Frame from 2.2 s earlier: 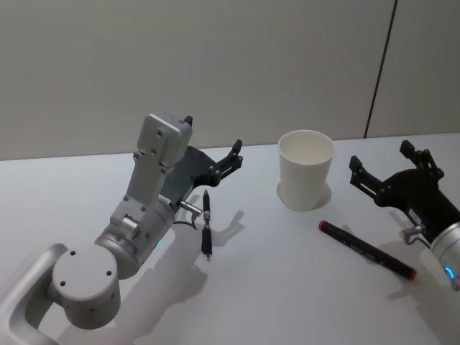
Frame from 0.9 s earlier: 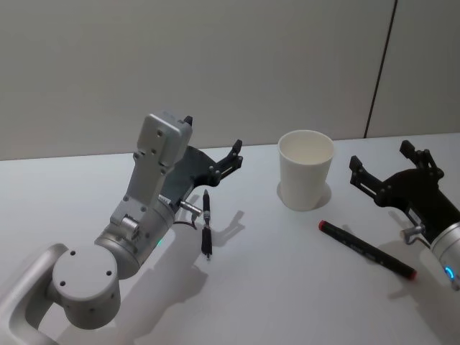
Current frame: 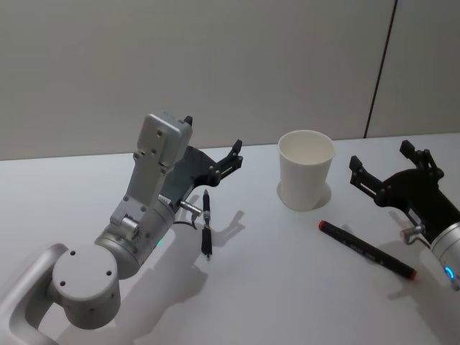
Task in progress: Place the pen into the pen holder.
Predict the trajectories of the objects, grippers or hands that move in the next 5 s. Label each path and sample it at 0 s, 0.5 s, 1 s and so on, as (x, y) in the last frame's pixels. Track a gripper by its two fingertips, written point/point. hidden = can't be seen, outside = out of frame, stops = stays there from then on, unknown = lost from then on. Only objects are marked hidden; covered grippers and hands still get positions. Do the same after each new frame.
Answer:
robot's right gripper: (354, 159)/(402, 144) (354, 159)/(402, 144) (354, 159)/(402, 144) (354, 159)/(402, 144) (354, 159)/(402, 144) (353, 159)/(402, 144) (351, 176)/(397, 156) (357, 195)/(402, 172) (367, 211)/(411, 186) (360, 225)/(399, 197) (353, 240)/(390, 210)

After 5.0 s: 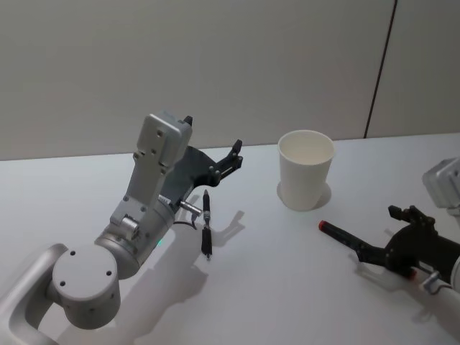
robot's right gripper: (353, 240)/(390, 210) (346, 250)/(380, 220) (339, 254)/(372, 224) (335, 258)/(369, 231) (333, 260)/(367, 235) (335, 258)/(361, 240) (337, 257)/(359, 242) (344, 251)/(363, 239) (346, 249)/(362, 239) (348, 248)/(360, 241) (346, 247)/(354, 241)

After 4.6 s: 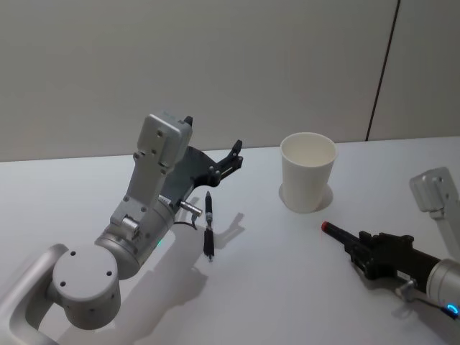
black marker with red ends: (368, 253) (364, 254) (358, 255) (350, 232) (342, 185) (335, 137) (326, 111) (316, 96) (304, 89) (296, 90) (291, 98)
robot's right gripper: (348, 248)/(359, 241) (345, 247)/(353, 242) (342, 245)/(349, 240) (337, 224)/(344, 219) (331, 184)/(339, 177) (326, 131)/(334, 124) (317, 108)/(325, 101) (308, 93)/(316, 86) (294, 87)/(303, 80) (285, 89)/(293, 82) (279, 90)/(287, 84)

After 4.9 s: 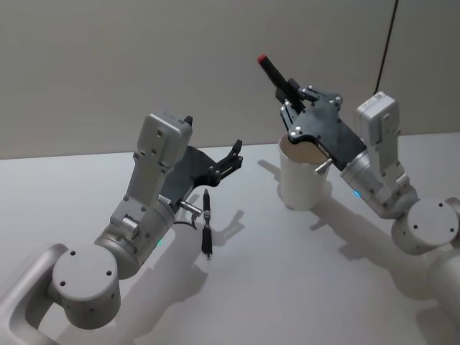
black marker with red ends: (290, 92) (297, 121) (303, 144) (302, 146) (300, 148) (299, 150) (297, 150) stops
robot's right gripper: (280, 90)/(288, 83) (274, 93)/(282, 86) (263, 99)/(288, 80) (256, 104)/(295, 74) (269, 101)/(310, 69) (298, 101)/(343, 73) (310, 110)/(355, 85) (334, 132)/(381, 112) (352, 155)/(400, 140) (354, 159)/(403, 144) (354, 159)/(402, 144)

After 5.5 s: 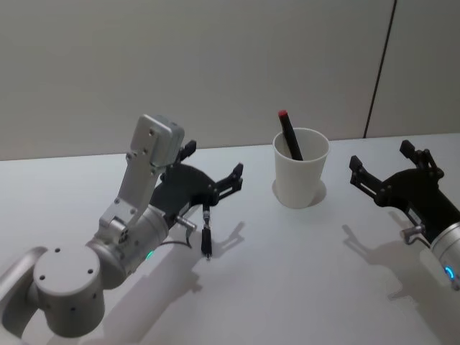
robot's left gripper: (195, 146)/(239, 169) (187, 174)/(232, 193) (184, 194)/(230, 210) (187, 204)/(233, 217) (186, 211)/(231, 223) (181, 216)/(226, 228) (180, 220)/(226, 231) (184, 226)/(229, 235) (185, 227)/(230, 237) (187, 228)/(230, 237) (196, 229)/(220, 235)

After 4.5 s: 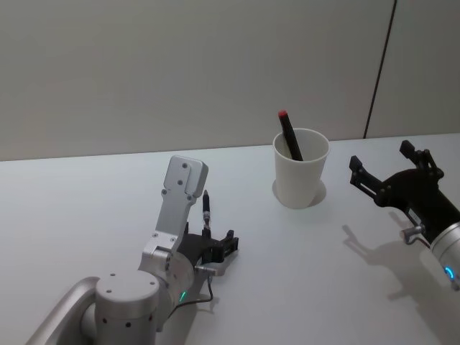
black and silver pen: (206, 224) (206, 224) (209, 224) (213, 224) (191, 198) (175, 170) (195, 149) (237, 140) (284, 140) (310, 141) (317, 143)
robot's left gripper: (187, 228)/(230, 237) (196, 229)/(220, 235) (203, 232)/(212, 234) (203, 231)/(211, 233) (181, 207)/(189, 209) (161, 182)/(170, 184) (183, 161)/(192, 163) (222, 153)/(230, 156) (272, 155)/(279, 160) (290, 156)/(298, 161) (298, 158)/(305, 164)

